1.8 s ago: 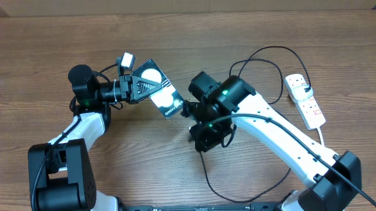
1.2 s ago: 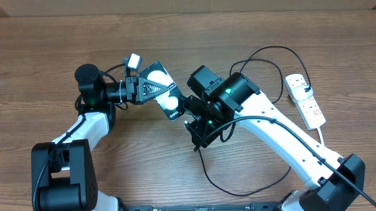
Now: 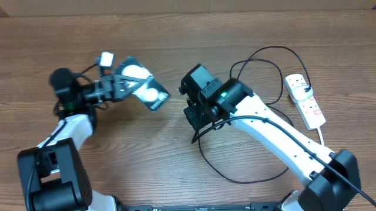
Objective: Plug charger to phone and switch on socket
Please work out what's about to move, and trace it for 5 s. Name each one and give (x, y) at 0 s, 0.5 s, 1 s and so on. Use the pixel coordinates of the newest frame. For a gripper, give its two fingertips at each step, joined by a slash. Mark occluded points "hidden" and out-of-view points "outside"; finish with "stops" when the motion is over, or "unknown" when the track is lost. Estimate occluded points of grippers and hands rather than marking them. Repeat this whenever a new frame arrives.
black smartphone: (142, 84) (128, 81) (122, 81) (112, 81) (112, 81) (112, 81) (112, 81) (117, 81) (130, 82) (146, 85) (157, 88)
robot's left gripper: (142, 81)/(142, 81) (130, 79)/(130, 79) (120, 78)/(120, 78) (114, 78)/(114, 78) (114, 78)/(114, 78) (114, 78)/(114, 78) (114, 78)/(114, 78) (114, 78)/(114, 78) (137, 80)/(137, 80) (154, 84)/(154, 84) (155, 84)/(155, 84)
robot's right gripper: (194, 118)/(194, 118) (184, 135)/(192, 130) (182, 122)/(193, 116) (189, 131)/(197, 127) (195, 147)/(204, 142) (195, 142)/(201, 140) (202, 137)/(205, 136) (204, 148)/(204, 148) (197, 151)/(197, 151) (197, 154)/(197, 154) (190, 144)/(190, 144)

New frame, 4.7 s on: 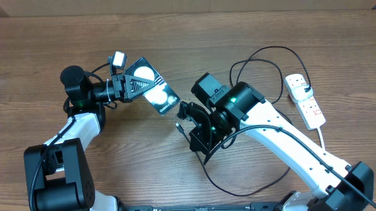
black smartphone: (152, 86) (160, 89) (167, 92) (173, 95) (171, 94) (170, 93) (171, 94) stops
black charger cable plug: (180, 128) (188, 125) (196, 122) (201, 120) (198, 121) (195, 123) (193, 123) stops
robot's left gripper: (154, 84)/(154, 84) (158, 85)/(158, 85) (169, 89)/(169, 89) (173, 91)/(173, 91) (172, 90)/(172, 90) (172, 90)/(172, 90) (172, 90)/(172, 90) (175, 92)/(175, 92) stops
robot's right gripper: (194, 148)/(194, 148) (190, 142)/(190, 142) (210, 140)/(210, 140) (210, 144)/(210, 144) (205, 146)/(205, 146) (205, 146)/(205, 146) stops

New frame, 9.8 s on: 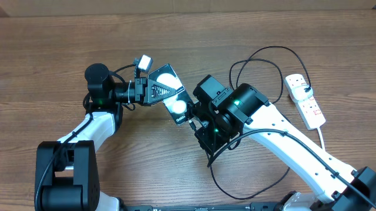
black charger cable plug: (192, 125) (192, 124) (192, 124) (191, 125) (191, 124) (190, 123) (190, 125) hidden hidden hidden (193, 117)
robot's left gripper: (175, 92)/(175, 92) (175, 92)/(175, 92) (175, 92)/(175, 92) (175, 92)/(175, 92) (175, 92)/(175, 92) (175, 91)/(175, 91) (175, 91)/(175, 91) (175, 89)/(175, 89) (172, 86)/(172, 86) (171, 84)/(171, 84) (176, 89)/(176, 89)
robot's right gripper: (204, 146)/(204, 146) (203, 146)/(203, 145) (203, 146)/(203, 146) (203, 146)/(203, 146) (202, 145)/(202, 145) (197, 136)/(198, 136) (193, 133)/(196, 129) (196, 124)/(196, 124) (192, 119)/(192, 119) (190, 118)/(192, 116) (196, 130)/(204, 124)

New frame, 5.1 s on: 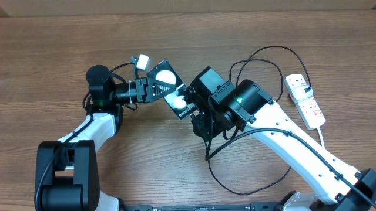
black smartphone: (172, 90) (166, 87) (164, 86) (163, 85) (162, 83) (168, 87) (179, 85) (194, 93) (186, 106) (183, 112) (183, 116)
black charger cable plug: (193, 117) (189, 113) hidden hidden hidden hidden hidden hidden (194, 137) (193, 139) (193, 141)
robot's left gripper: (174, 87)/(174, 87) (169, 84)/(169, 84) (169, 85)/(169, 85) (167, 83)/(167, 83) (166, 81)/(166, 81) (174, 87)/(174, 87) (179, 82)/(179, 82) (195, 91)/(195, 91) (185, 104)/(185, 104) (188, 114)/(189, 113) (185, 115)/(187, 114)
robot's right gripper: (198, 132)/(206, 126) (191, 128)/(200, 121) (191, 117)/(191, 117) (189, 114)/(189, 114) (188, 112)/(188, 112) (188, 124)/(199, 117) (184, 123)/(204, 111) (202, 126)/(226, 110) (202, 121)/(229, 104) (203, 118)/(232, 102) (203, 115)/(234, 100)

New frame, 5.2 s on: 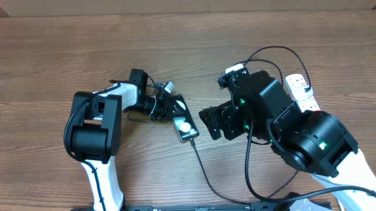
robot's left gripper: (182, 117)/(187, 114) (181, 115)/(193, 105) (168, 118)/(188, 108) (163, 114)/(185, 106) (163, 108)/(187, 99) (158, 104)/(182, 94) (109, 81)/(145, 70) (50, 153)/(86, 128) (47, 173)/(83, 147) (46, 174)/(82, 147) outside/(54, 182)
robot's right gripper: (203, 115)/(234, 99) (204, 115)/(234, 99) (204, 115)/(234, 99) (204, 114)/(235, 99) (206, 114)/(237, 99) (234, 99)/(271, 98) (322, 92)/(322, 92) (324, 93)/(324, 93) (314, 100)/(315, 100) (312, 100)/(312, 100) (312, 98)/(312, 98)

